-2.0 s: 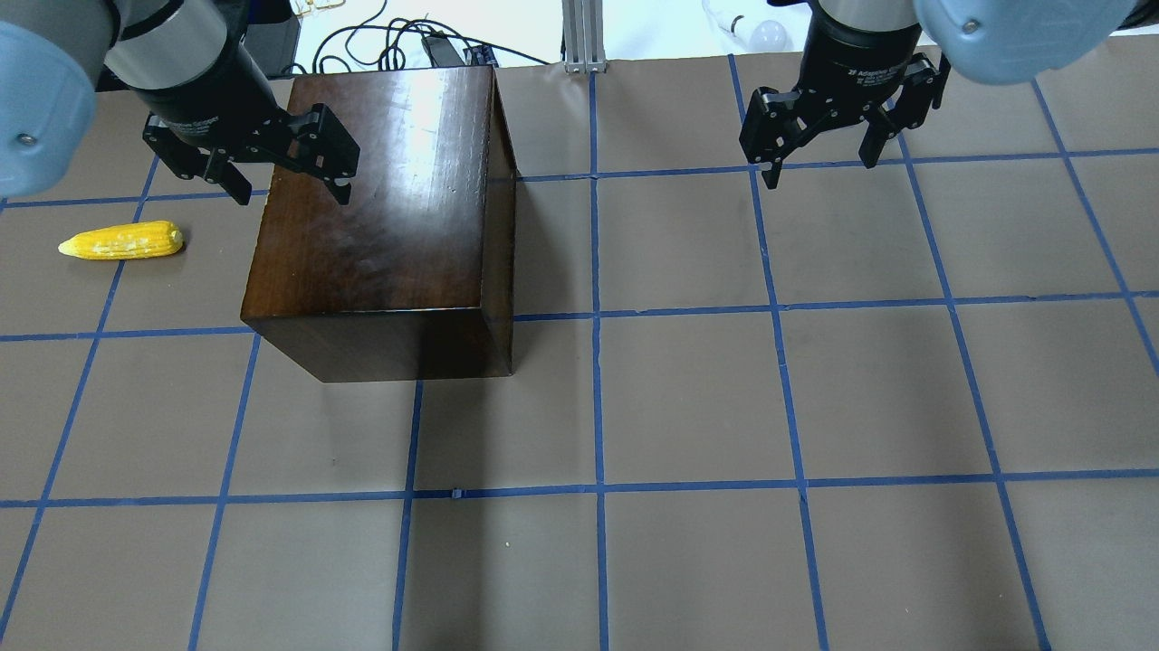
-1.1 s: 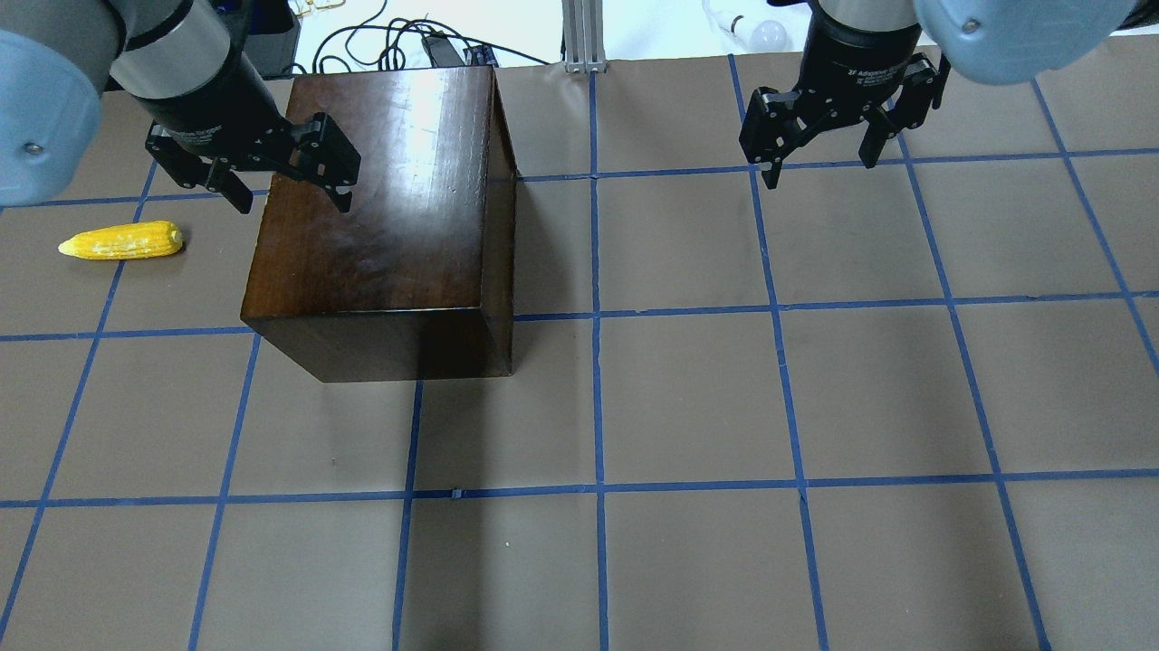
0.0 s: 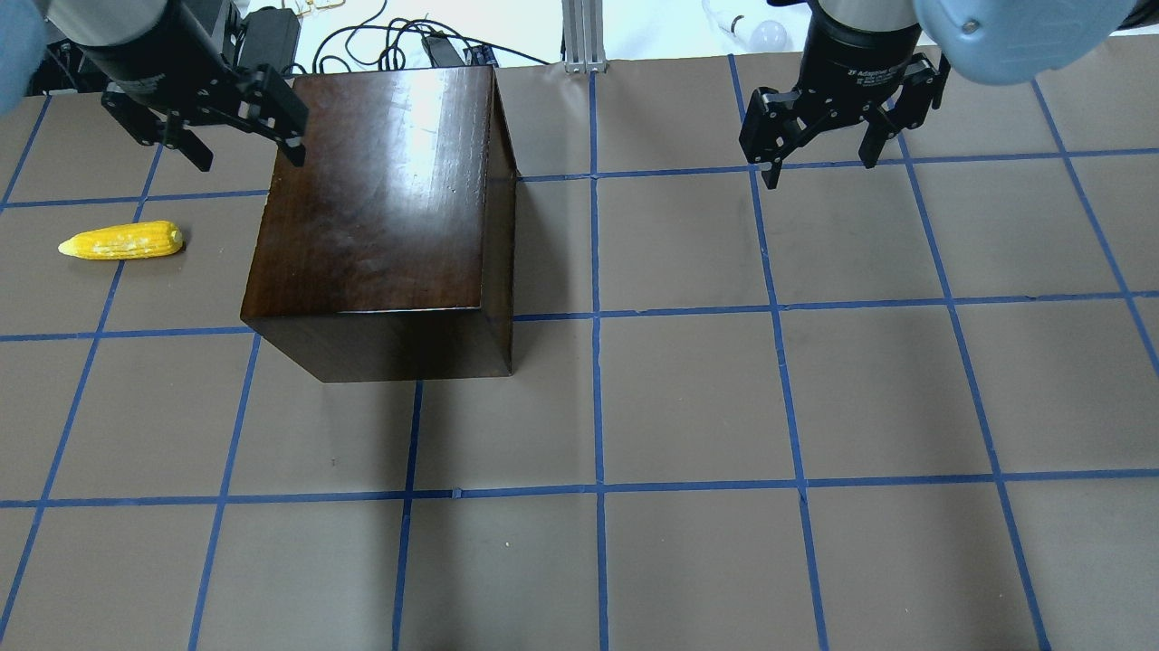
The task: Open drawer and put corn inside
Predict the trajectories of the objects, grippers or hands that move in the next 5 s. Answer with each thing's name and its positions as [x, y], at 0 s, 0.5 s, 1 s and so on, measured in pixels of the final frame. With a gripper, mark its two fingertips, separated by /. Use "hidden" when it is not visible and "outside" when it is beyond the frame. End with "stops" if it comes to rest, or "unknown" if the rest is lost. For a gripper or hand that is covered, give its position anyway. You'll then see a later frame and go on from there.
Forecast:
robot's left gripper: [196, 158]/[276, 148] [166, 174]/[230, 168] [184, 187]/[238, 185] [203, 197]/[255, 191] [218, 205]/[268, 194] [231, 207]/[279, 195] [240, 221]/[287, 208] [239, 223]/[286, 210] [224, 223]/[274, 213] [211, 222]/[262, 213] [193, 224]/[244, 214]

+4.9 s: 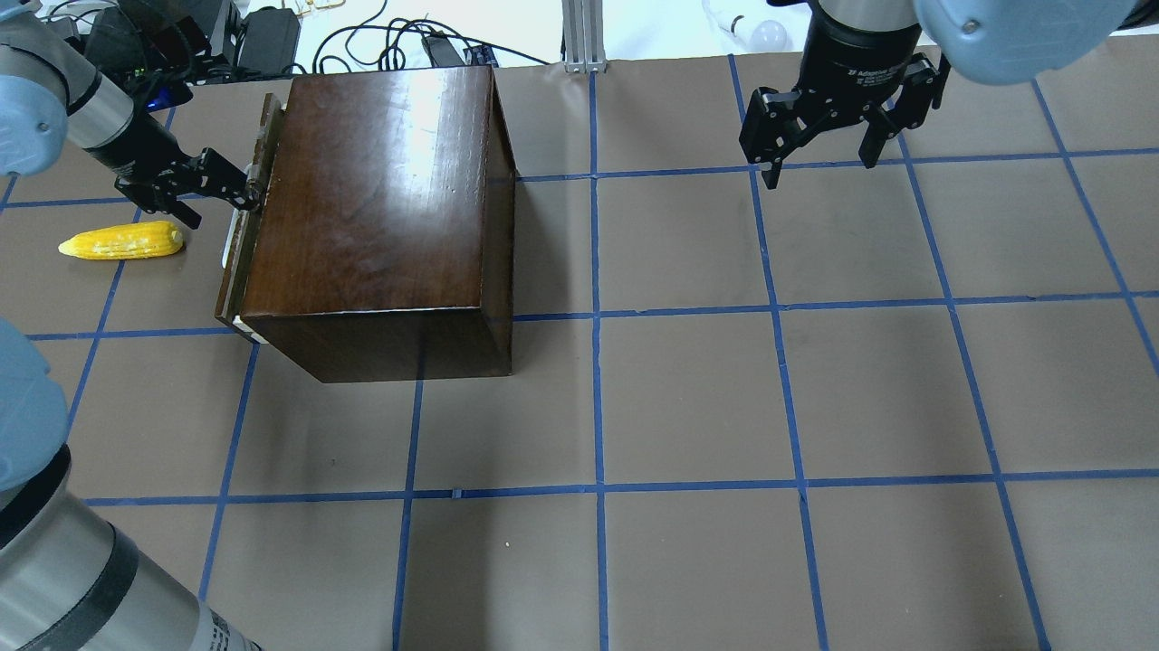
wooden drawer: [346, 215] [333, 217] [313, 220] [300, 222] [287, 224] stops
robot's left gripper: [194, 224]/[246, 214] [188, 225]/[239, 214] [167, 230]/[218, 217] [151, 231]/[203, 218] [137, 233]/[189, 219] [129, 230]/[181, 216] [102, 214]/[156, 205] [61, 198]/[118, 204] [68, 187]/[108, 217] [83, 187]/[95, 234] [120, 196]/[110, 247]

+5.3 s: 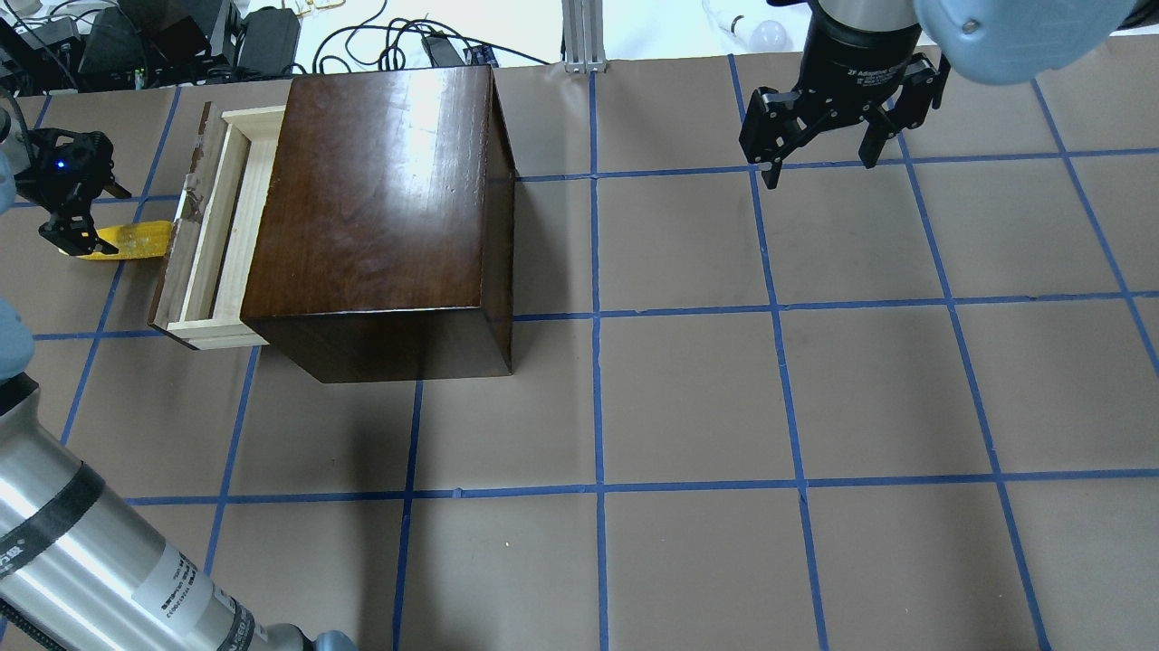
yellow corn cob: [123, 240] [123, 240] [122, 238] [115, 226] [85, 193] [74, 179] [83, 145] [117, 131] [157, 126] [197, 141] [221, 161]
robot's left gripper: [130, 202]/[117, 252] [132, 215]/[118, 262] [126, 228]/[116, 259] [119, 222]/[116, 235] [85, 189]/[86, 203] [68, 166]/[77, 178] [76, 137]/[89, 147] [104, 124]/[119, 131] [144, 125]/[161, 127] [193, 141]/[210, 141] [221, 171]/[238, 170]

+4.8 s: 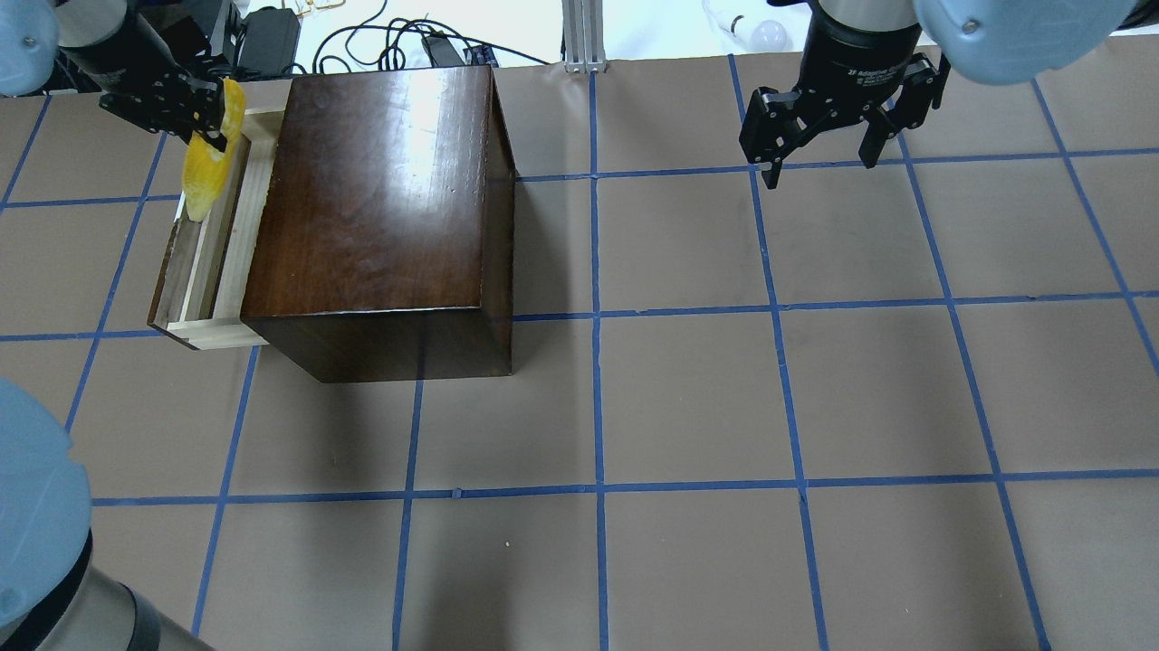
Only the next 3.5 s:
yellow corn cob: [214, 148] [229, 175] [233, 195] [255, 217] stops
robot's left gripper: [214, 158]/[231, 157] [223, 179]/[239, 177] [191, 185]/[236, 181] [166, 181]/[234, 174] [153, 167]/[226, 161] [207, 158]/[289, 153] [262, 185]/[351, 179] [263, 213]/[355, 207]

